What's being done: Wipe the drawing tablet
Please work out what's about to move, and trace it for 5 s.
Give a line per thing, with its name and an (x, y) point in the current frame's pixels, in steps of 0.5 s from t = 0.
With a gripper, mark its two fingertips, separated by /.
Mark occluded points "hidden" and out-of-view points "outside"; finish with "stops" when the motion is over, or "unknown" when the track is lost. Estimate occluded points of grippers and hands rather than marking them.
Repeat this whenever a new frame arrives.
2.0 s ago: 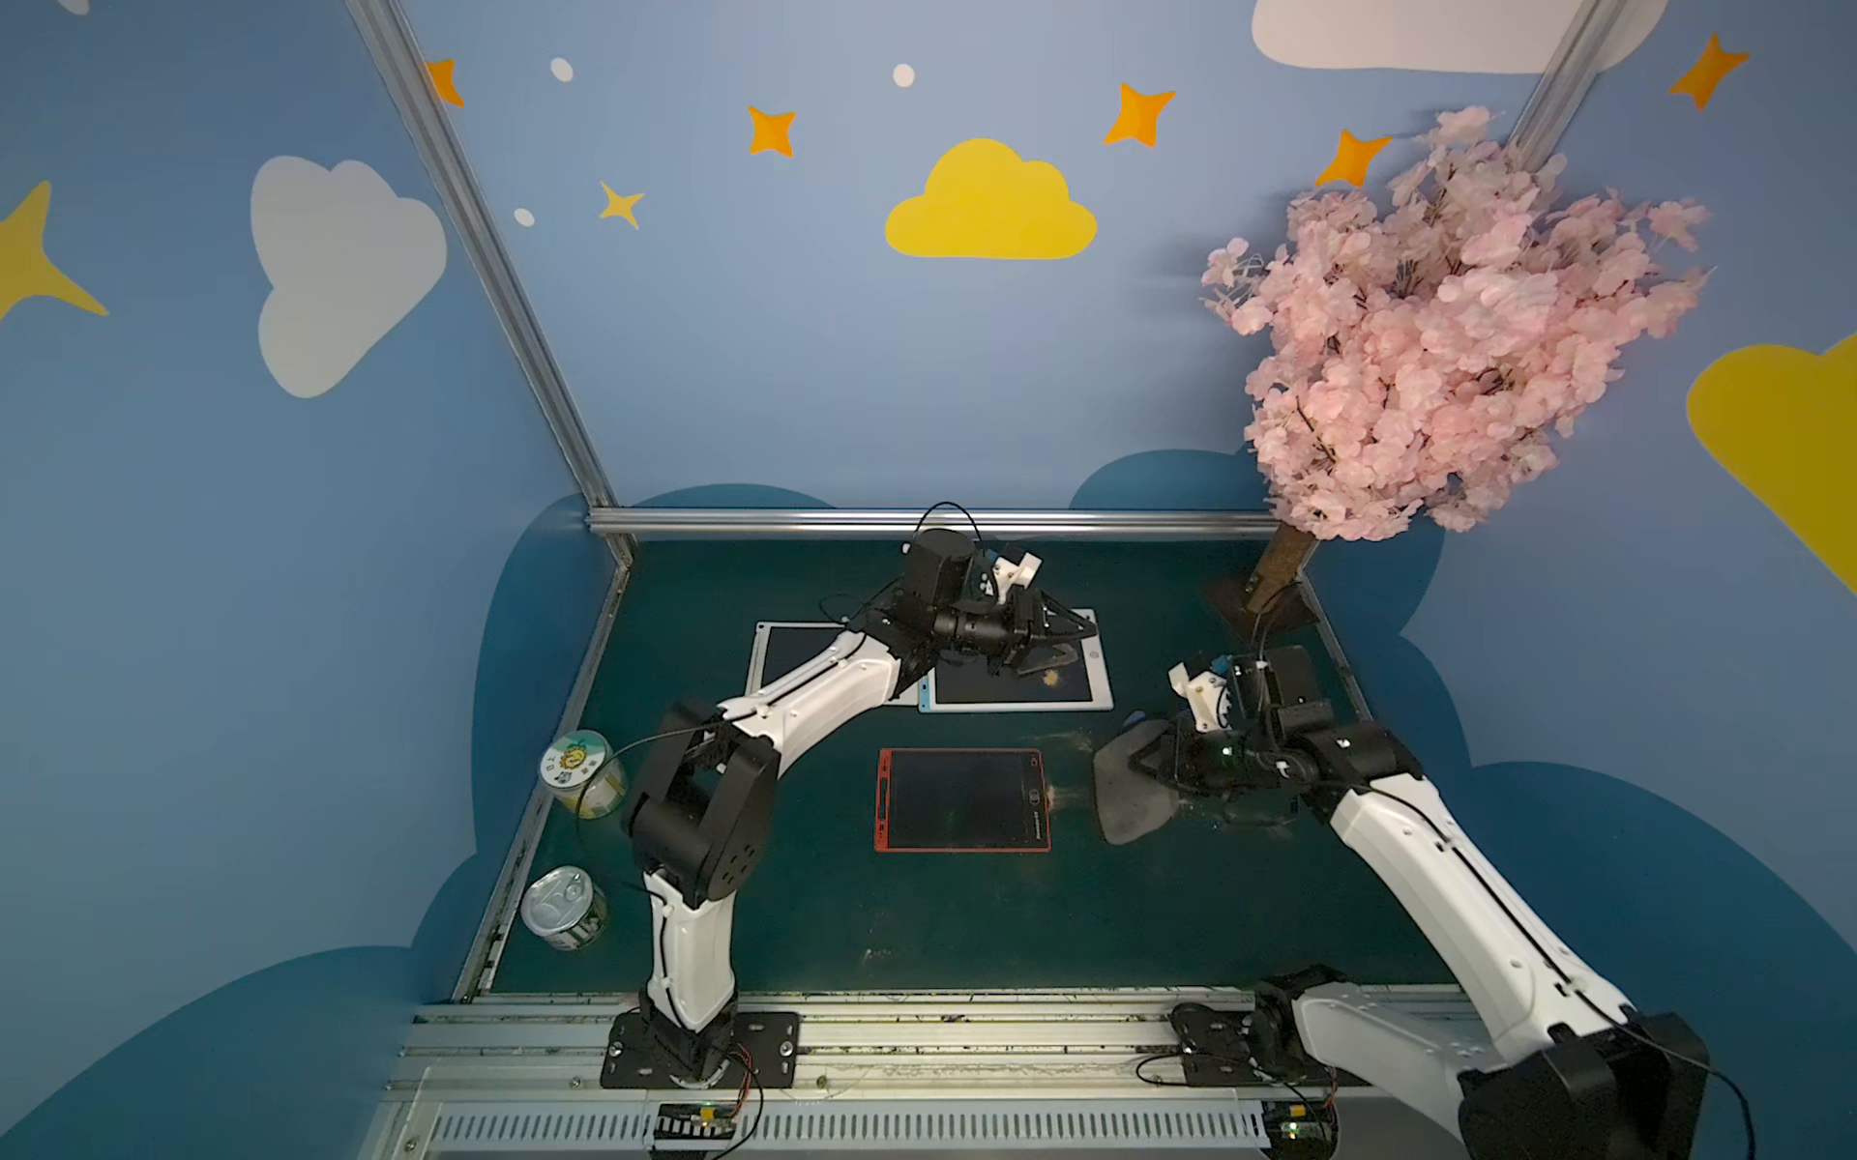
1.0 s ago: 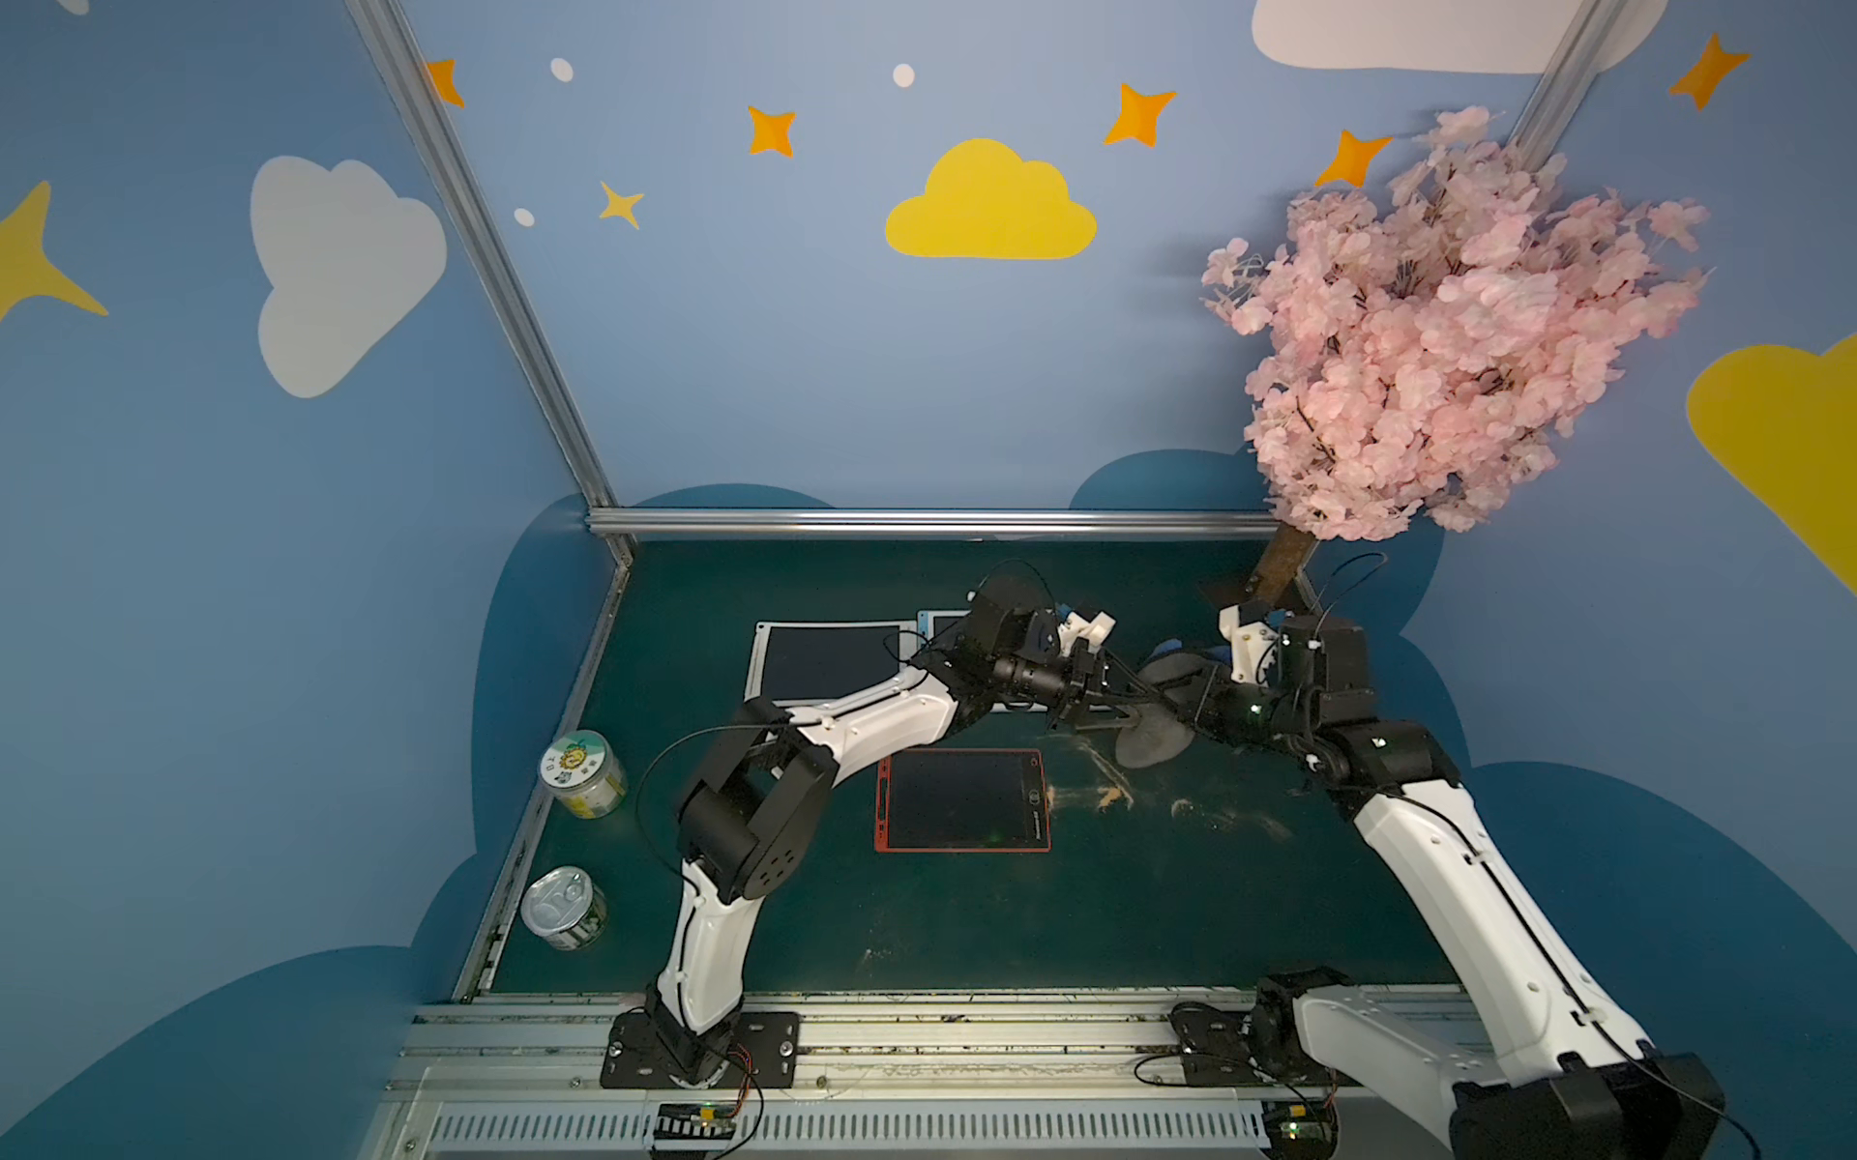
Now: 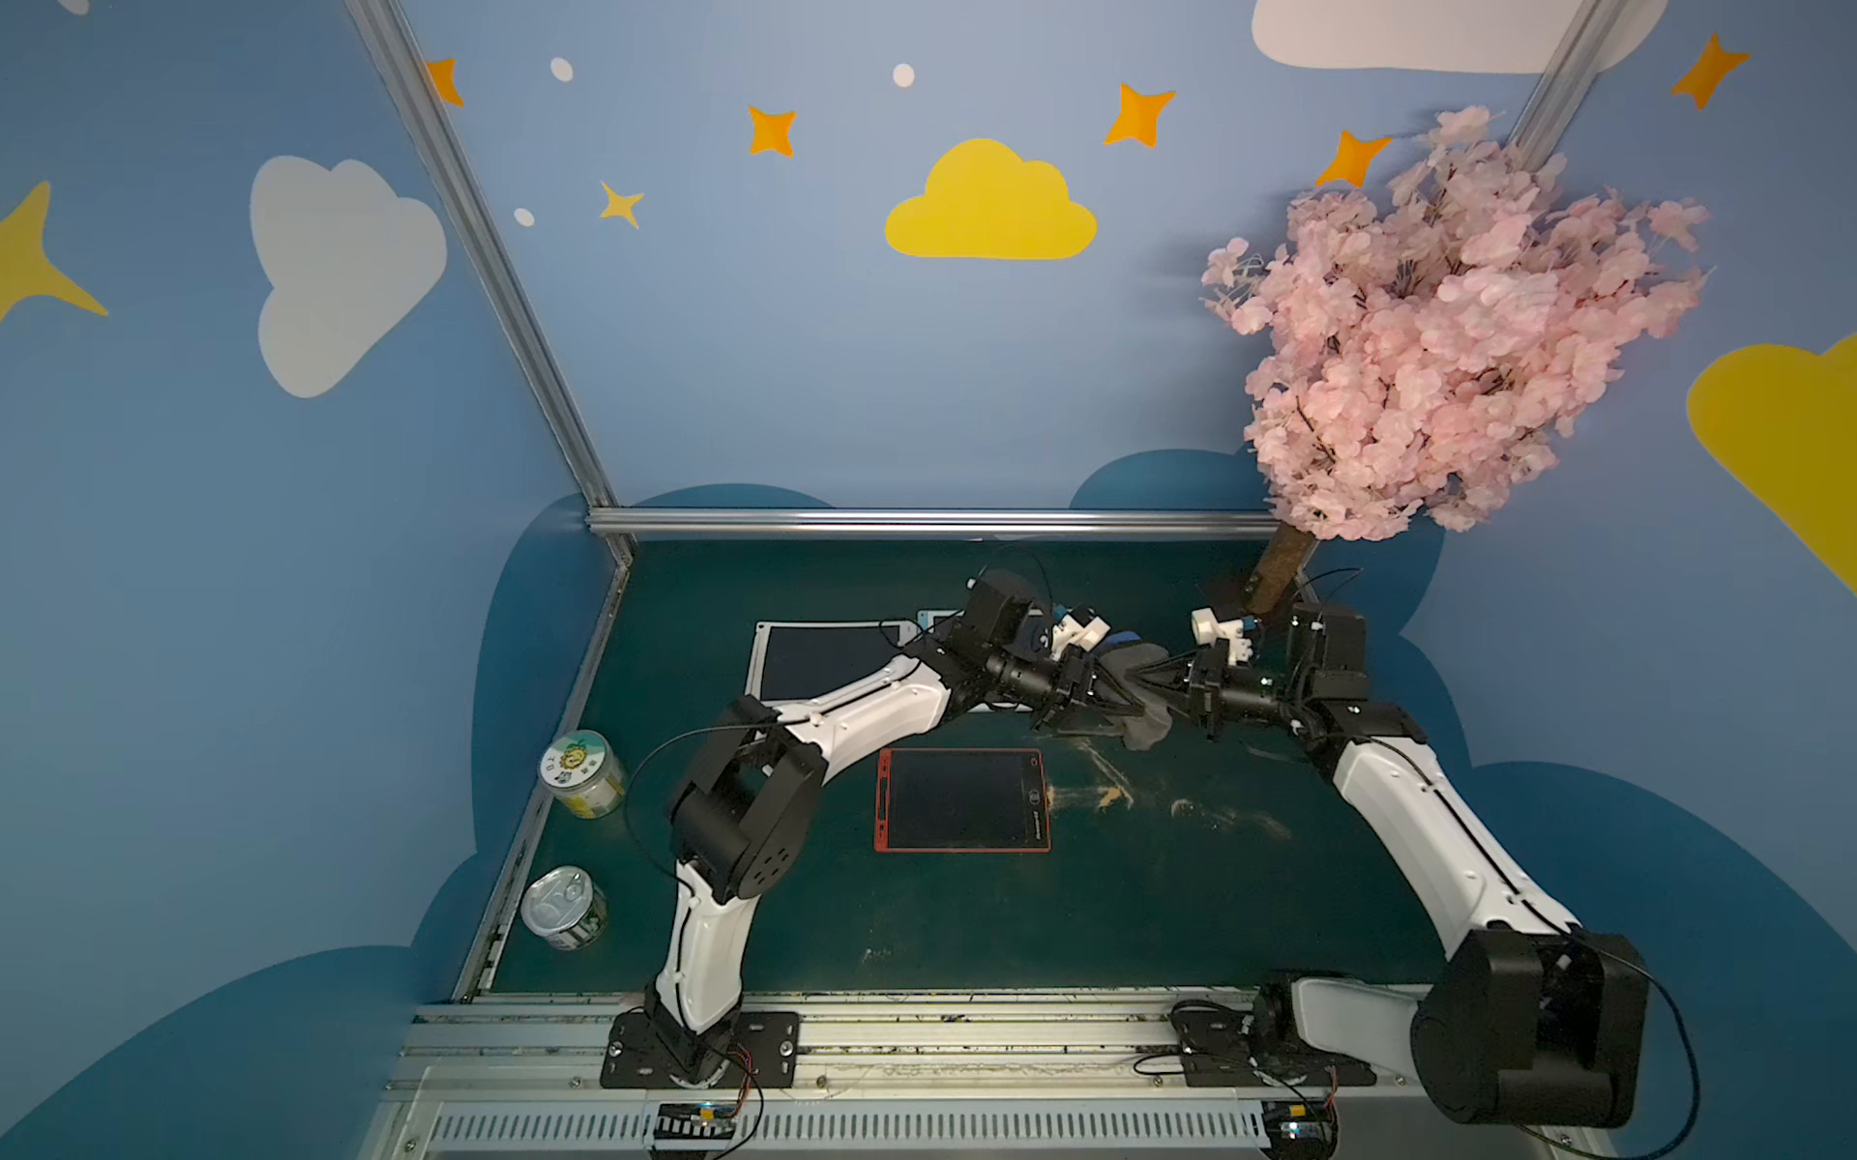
grey and blue cloth: (1137, 693) (1126, 693) (1183, 679) (1202, 678) (1190, 680) (1172, 673) (1136, 666) (1100, 657) (1106, 642) (1120, 650) (1135, 658)
left gripper: (1146, 705)/(1126, 731) (1122, 677)/(1112, 693) (1142, 659)/(1132, 694) (1161, 644)/(1151, 689) (1166, 638)/(1158, 684) (1161, 636)/(1151, 681) (1135, 639)/(1125, 670) (1105, 640)/(1097, 655) (1103, 628)/(1097, 645) (1103, 636)/(1097, 664) (1103, 644)/(1097, 683)
right gripper: (1134, 673)/(1134, 684) (1134, 681)/(1137, 693) (1175, 669)/(1176, 683) (1186, 669)/(1187, 682) (1167, 669)/(1170, 683) (1144, 662)/(1147, 676) (1148, 657)/(1152, 677) (1158, 652)/(1165, 681) (1124, 640)/(1135, 681) (1128, 651)/(1137, 681) (1133, 663)/(1139, 681)

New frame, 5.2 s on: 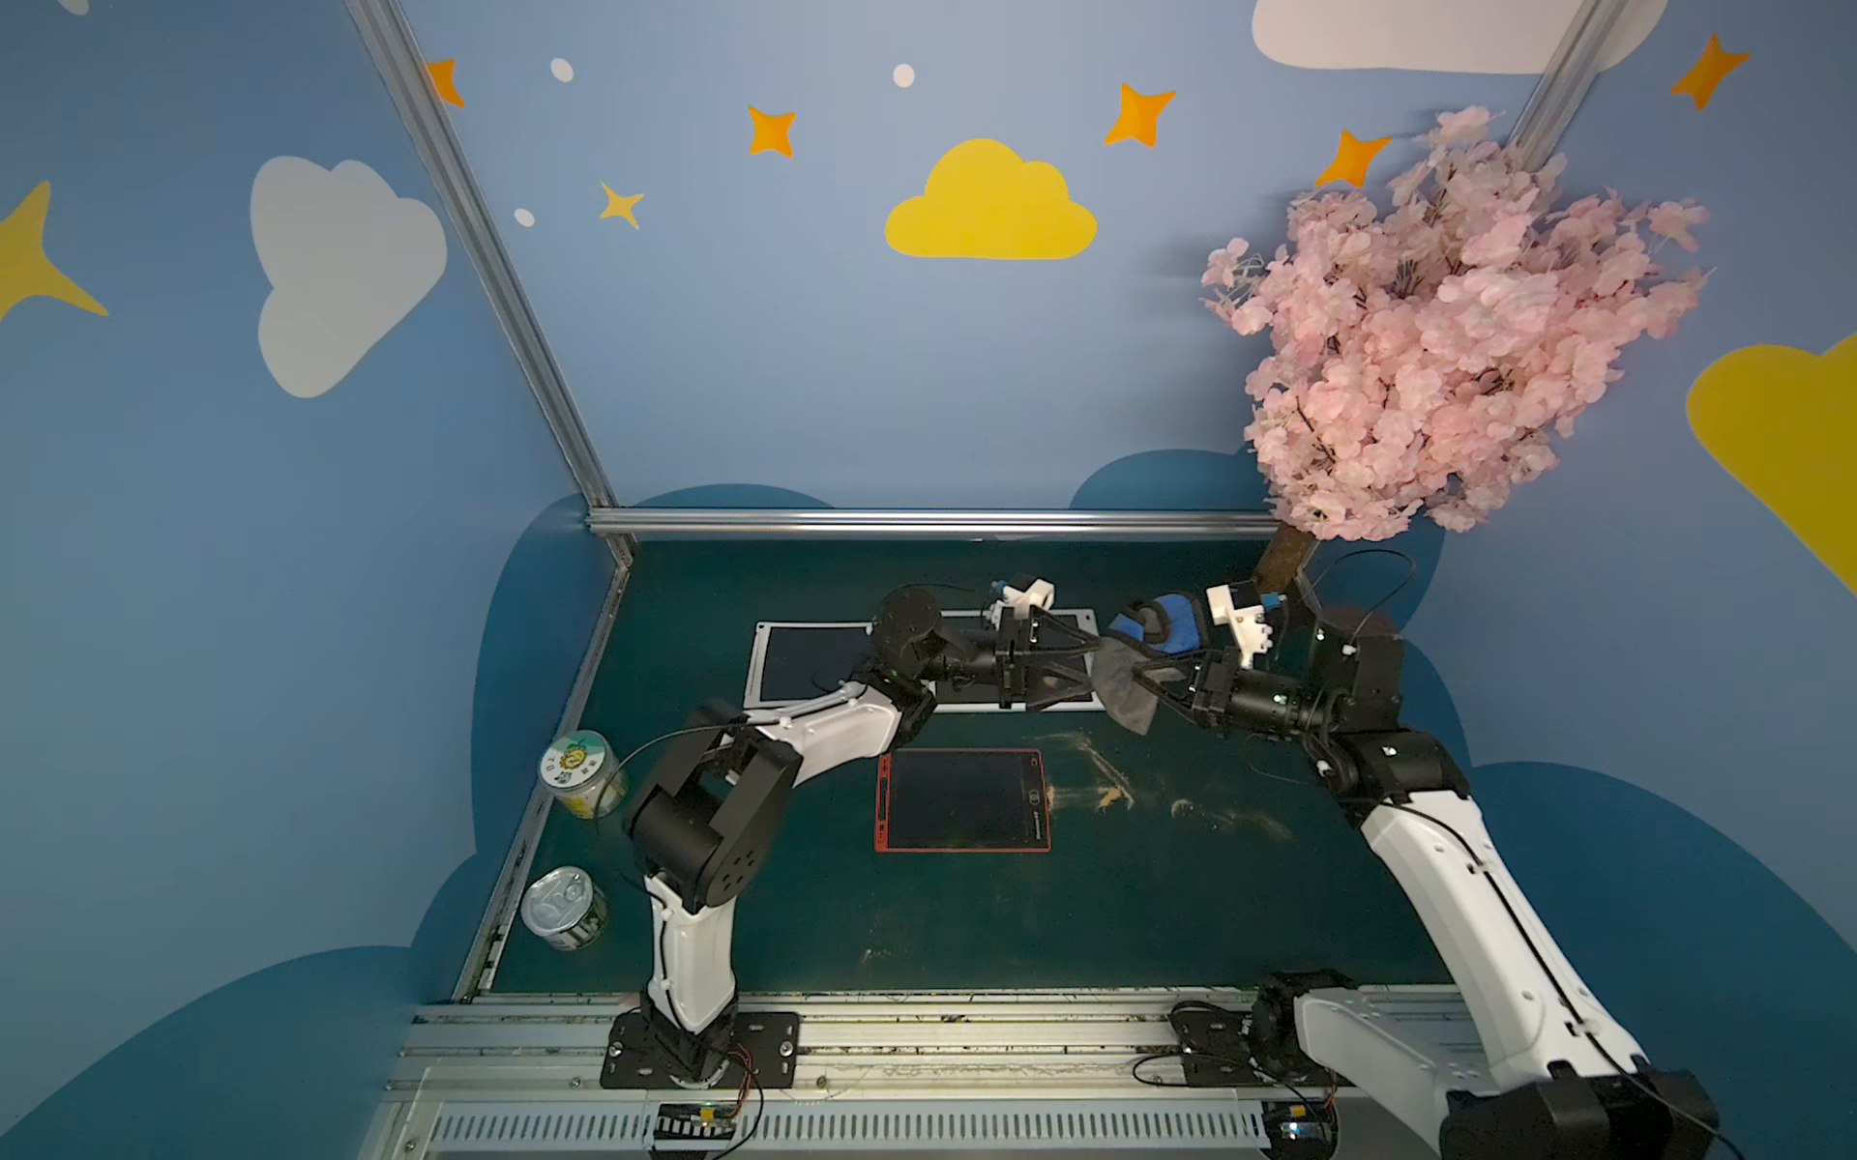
grey and blue cloth: (1140, 661) (1071, 719) (1003, 777) (975, 800) (975, 800) (978, 819) (997, 821) (1013, 823) (980, 815) (1022, 796) (1009, 788)
left gripper: (1103, 647)/(1097, 690) (1010, 705)/(1003, 739) (916, 763)/(908, 787) (895, 775)/(886, 793) stops
right gripper: (1134, 667)/(1140, 681) (1067, 720)/(1074, 733) (999, 773)/(1007, 785) (972, 795)/(981, 806) (972, 797)/(981, 809) (972, 819)/(983, 828) (994, 821)/(1006, 829) (1010, 820)/(1022, 829) (978, 811)/(989, 820) (1021, 791)/(1031, 802) (1005, 782)/(1015, 792)

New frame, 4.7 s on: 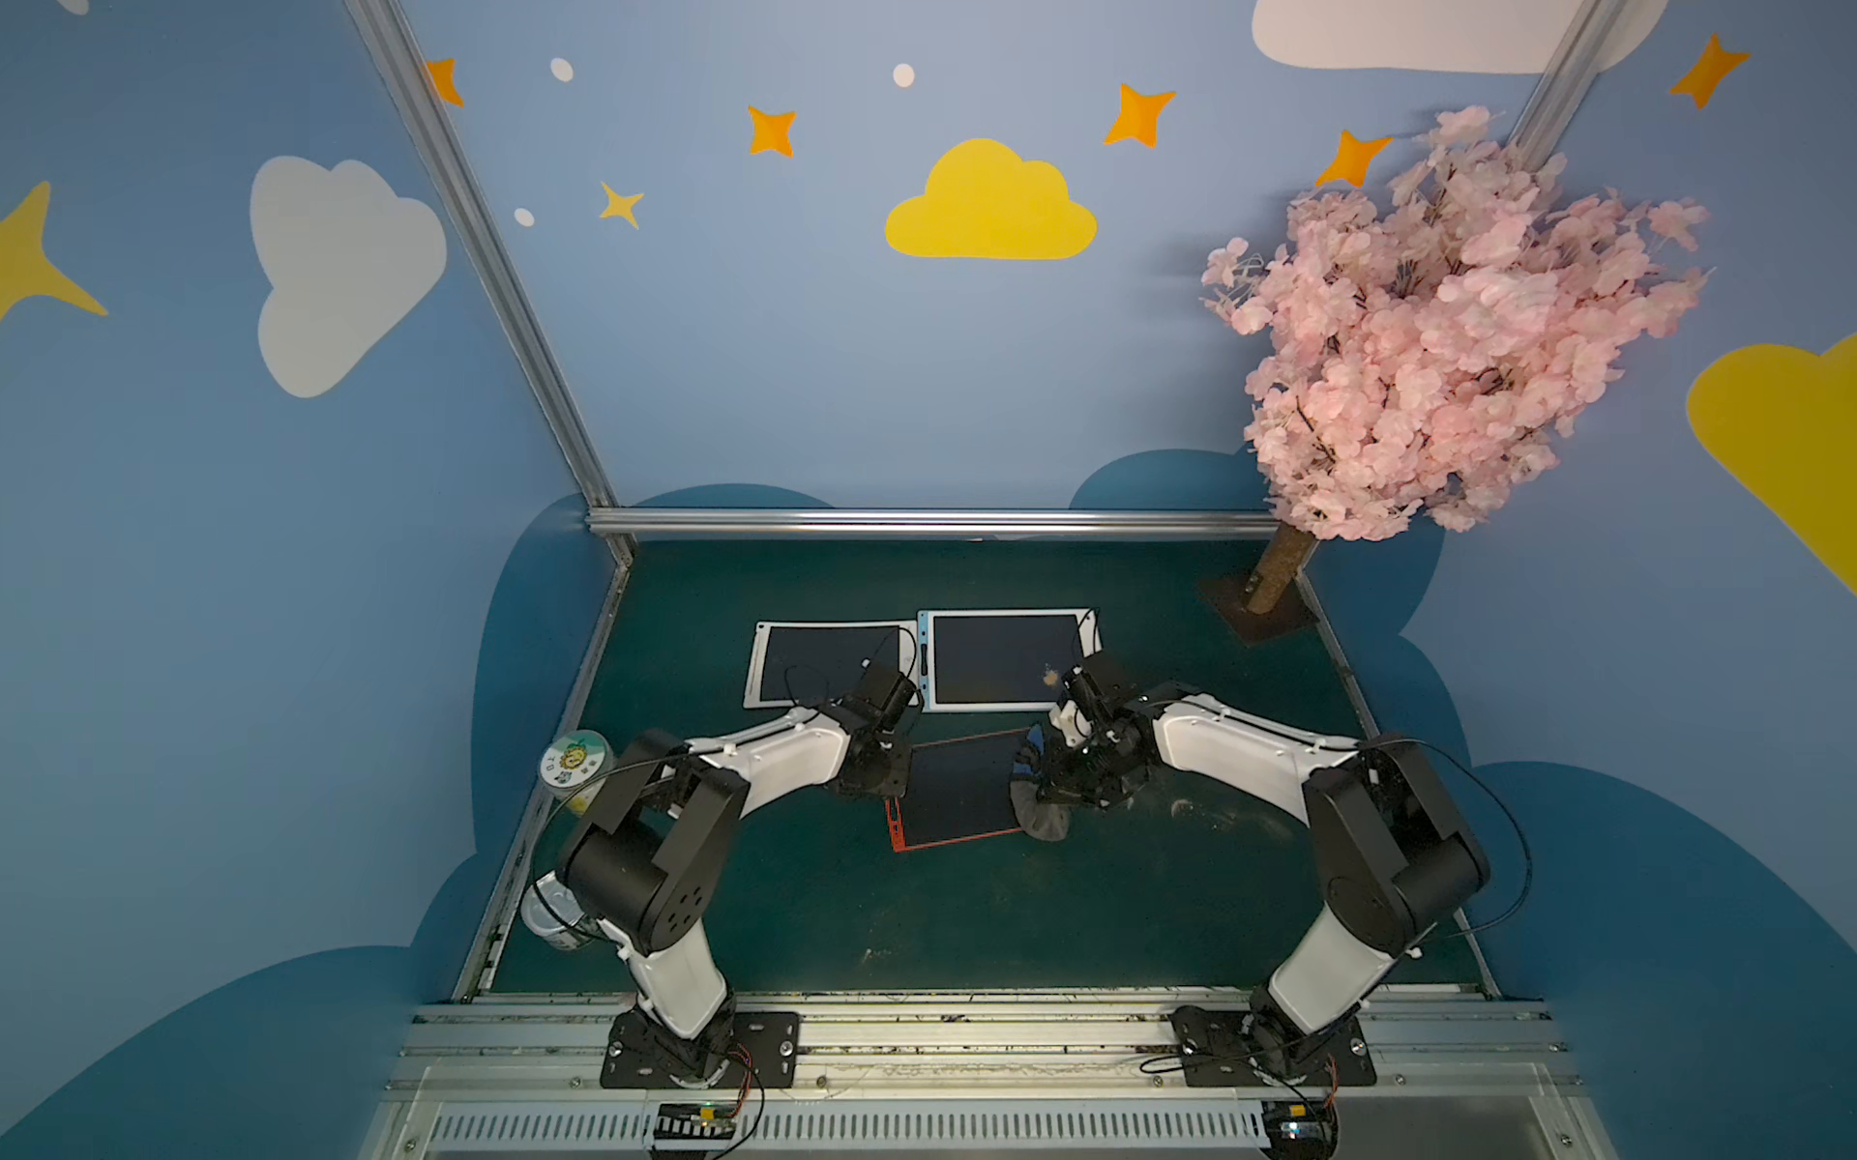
grey and blue cloth: (1039, 789) (989, 787) (1009, 782) (1081, 778) (1084, 778) (1039, 780) (1030, 752) (1048, 788) (1039, 768) (996, 756) (949, 781)
right gripper: (1039, 783)/(1048, 795) (983, 781)/(994, 790) (1006, 778)/(1017, 787) (1078, 779)/(1089, 786) (1078, 780)/(1090, 786) (1033, 780)/(1045, 786) (1025, 752)/(1037, 758) (1046, 790)/(1057, 796) (1036, 768)/(1048, 774) (990, 756)/(1002, 762) (943, 780)/(955, 787)

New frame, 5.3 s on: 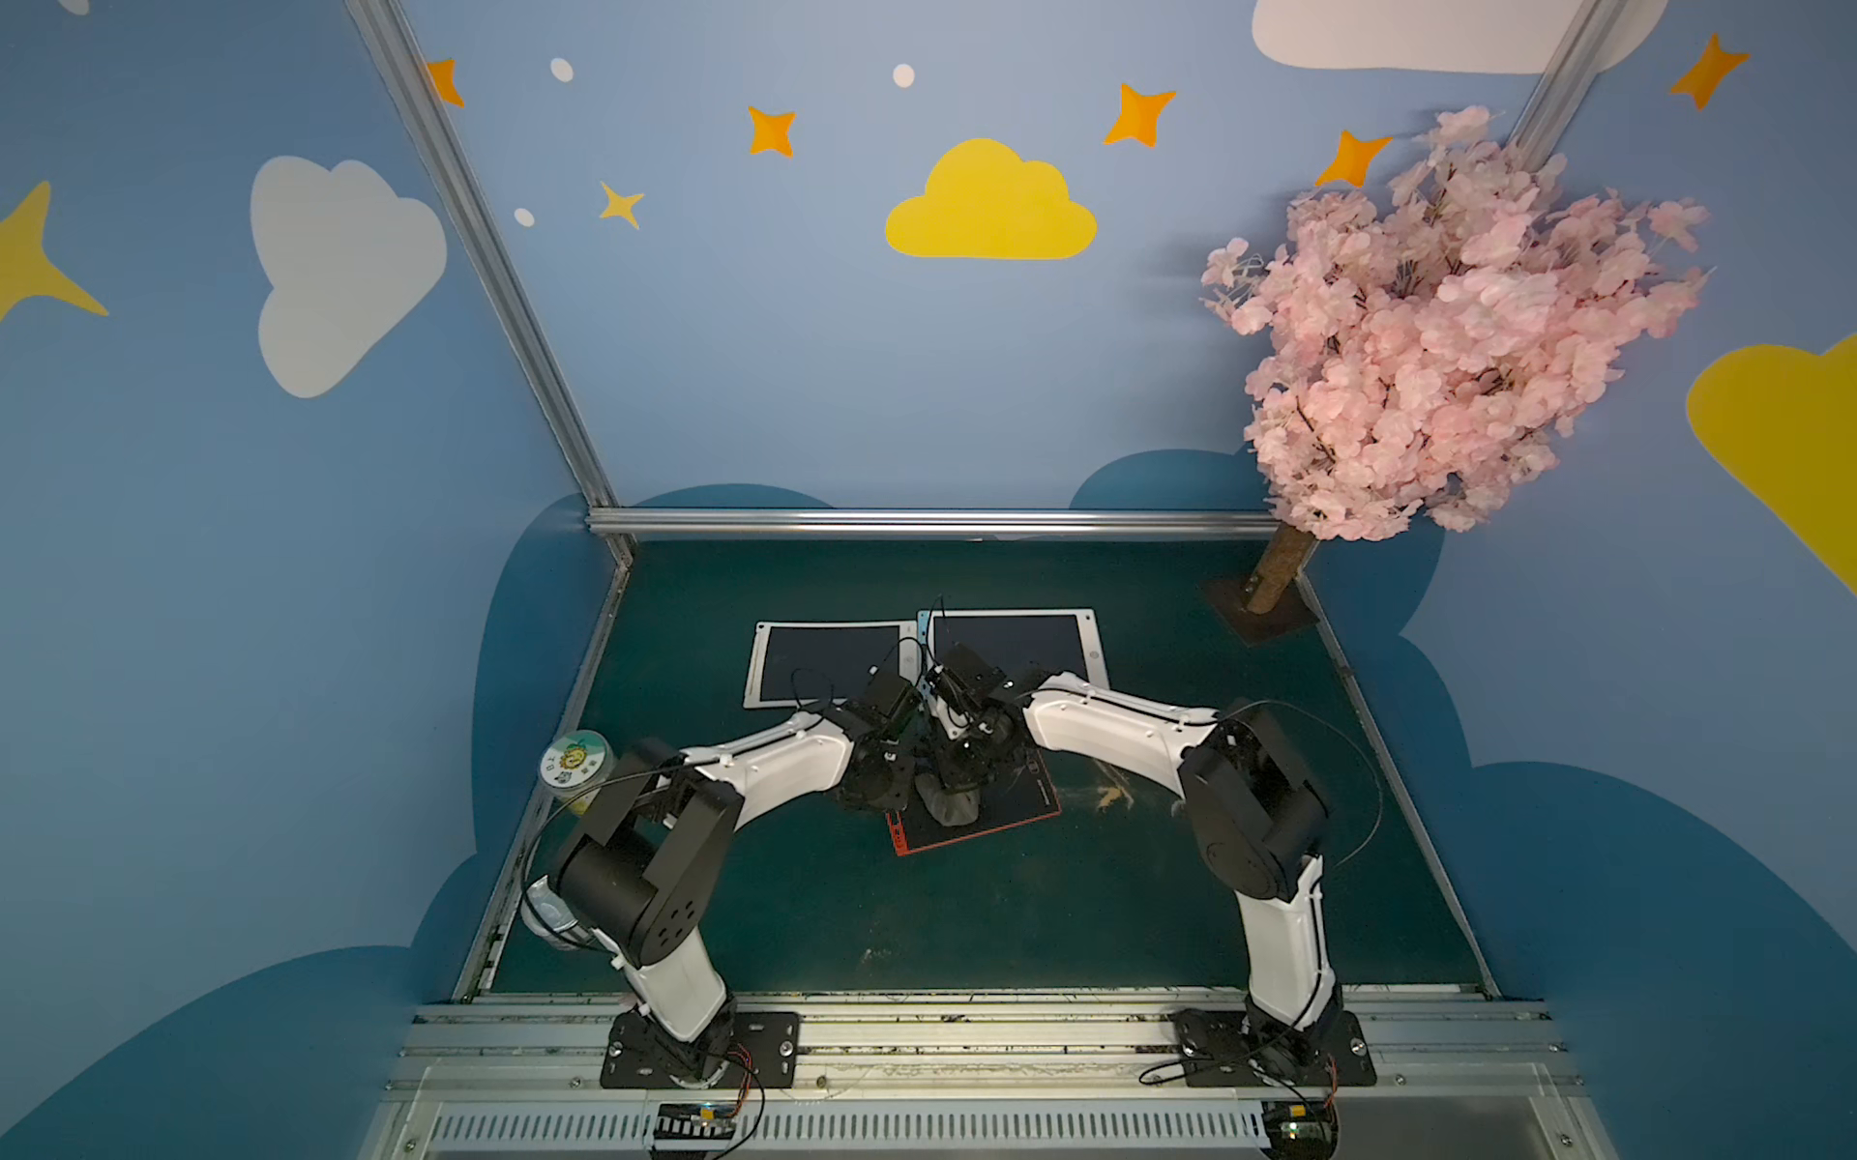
grey and blue cloth: (949, 783) (953, 786) (954, 789) (926, 795) (960, 775) (1074, 734) (1185, 649) (1184, 636) (1195, 668) (1137, 687) (1137, 687)
left gripper: (905, 797)/(894, 812) (894, 774)/(884, 795) (883, 754)/(874, 781) (865, 754)/(856, 786) (865, 758)/(857, 788) (876, 742)/(866, 768) (890, 696)/(876, 722) (896, 690)/(876, 714) (897, 704)/(876, 727) (897, 706)/(877, 730) (900, 719)/(882, 745)
right gripper: (943, 780)/(955, 789) (951, 783)/(961, 793) (953, 787)/(962, 798) (923, 792)/(931, 803) (959, 773)/(967, 784) (1074, 728)/(1082, 740) (1182, 635)/(1191, 647) (1184, 613)/(1196, 630) (1181, 634)/(1220, 683) (1166, 638)/(1211, 680) (1079, 661)/(1111, 690)

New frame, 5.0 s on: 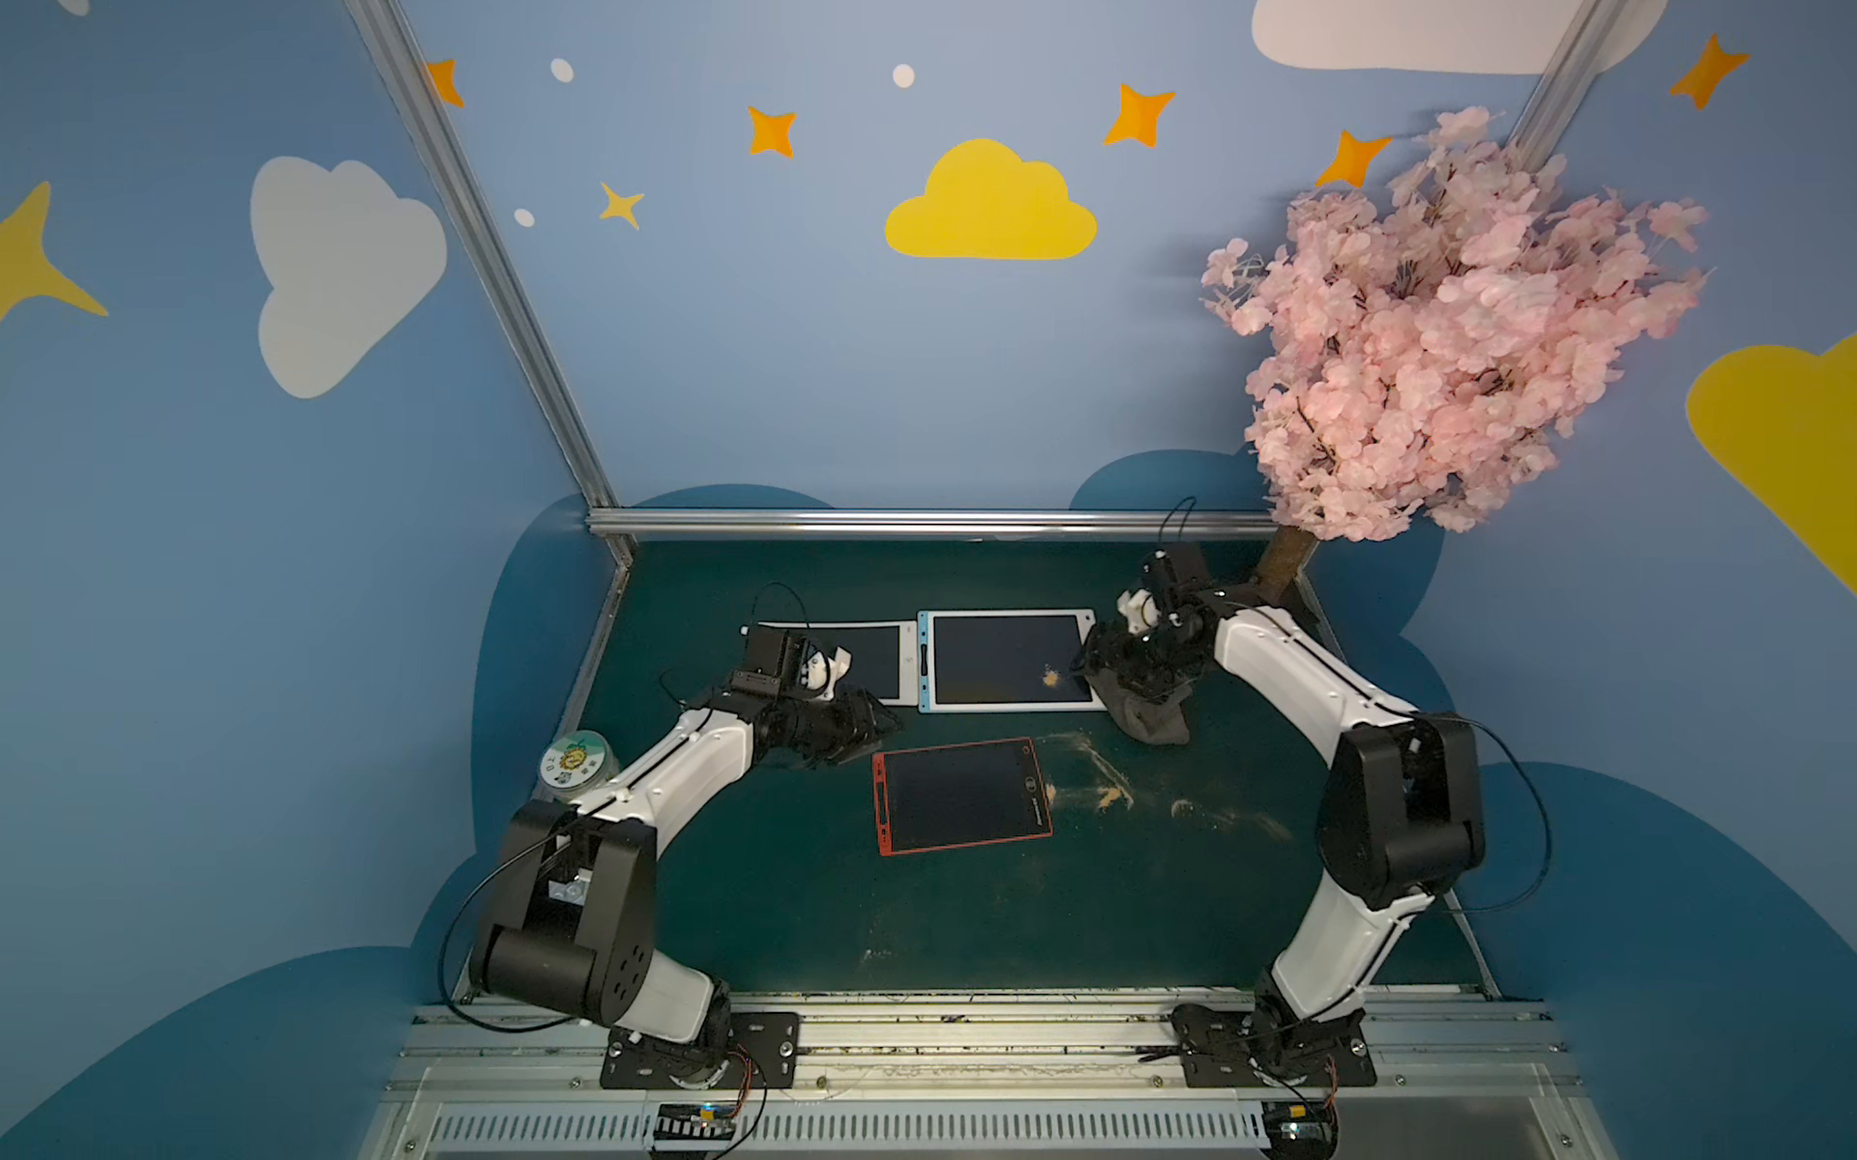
red drawing tablet: (963, 797) (963, 797) (963, 797) (963, 795) (963, 792) (955, 781) (939, 766) (925, 754) (921, 752) (917, 748) (890, 729)
left gripper: (900, 719)/(882, 745) (885, 780)/(868, 812) (891, 795)/(873, 826) stops
right gripper: (1079, 661)/(1111, 690) (1030, 731)/(1065, 754) (1024, 766)/(1050, 783) (1019, 763)/(1046, 783) (1018, 760)/(1045, 781) (1006, 742)/(1028, 758) (994, 713)/(1008, 727) (982, 689)/(991, 701) (971, 680)/(982, 697) (966, 671)/(986, 691) (907, 721)/(924, 747)

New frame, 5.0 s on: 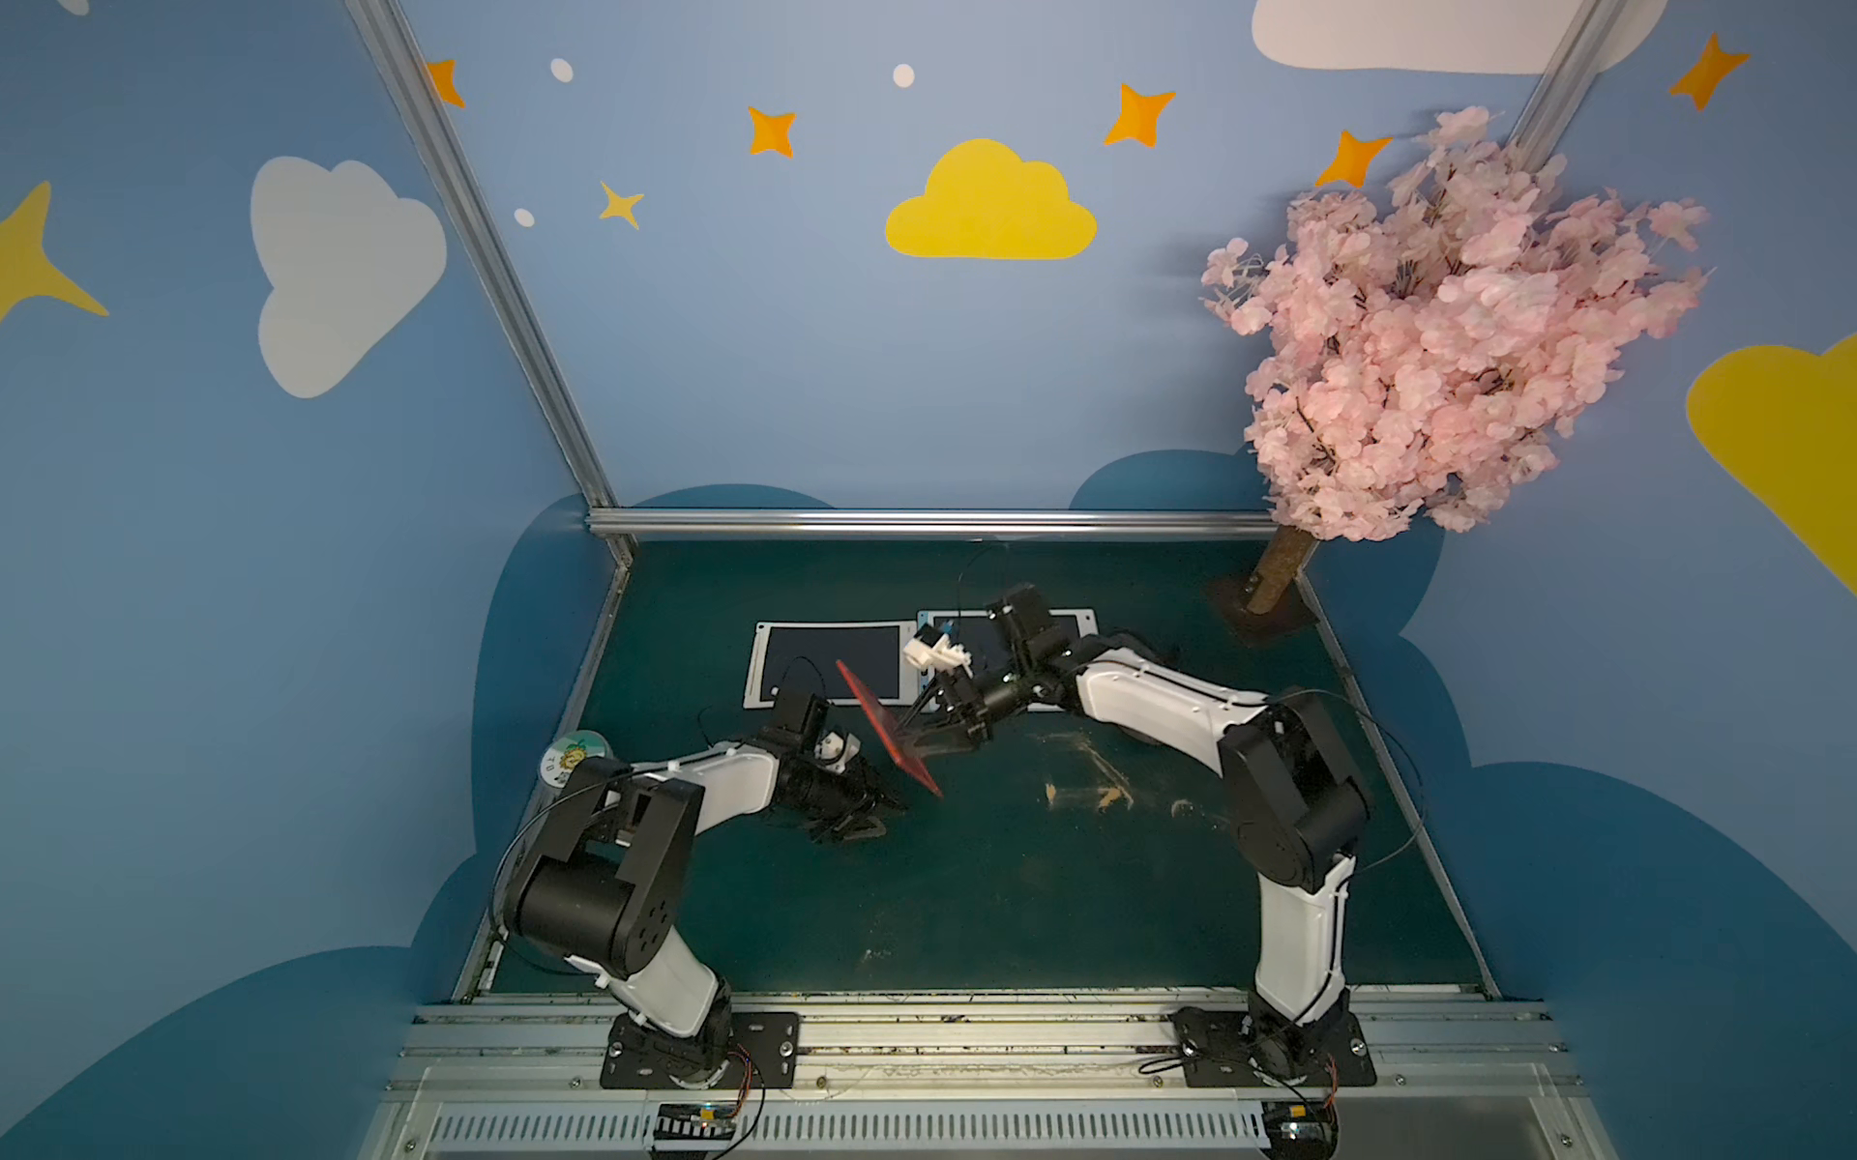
red drawing tablet: (888, 728) (1013, 780) (1018, 777) (1018, 777) (1004, 765) (973, 740) (967, 739) (964, 752) (958, 701) (962, 690) (967, 686)
left gripper: (902, 803)/(882, 832) (900, 797)/(879, 826) (914, 778)/(891, 809) (942, 763)/(915, 792) (946, 759)/(918, 788) (933, 752)/(907, 781) (934, 754)/(908, 783) (927, 764)/(901, 786) (966, 763)/(940, 753) (963, 735)/(933, 736) (952, 704)/(919, 721)
right gripper: (902, 725)/(920, 751) (908, 760)/(931, 789) (995, 729)/(1030, 752) (1067, 726)/(1101, 752) (1048, 723)/(1077, 746) (1019, 686)/(1036, 710) (1010, 692)/(1027, 712) (1017, 713)/(1030, 728) (1024, 671)/(1033, 683) (1032, 660)/(1040, 671) (1041, 654)/(1048, 666)

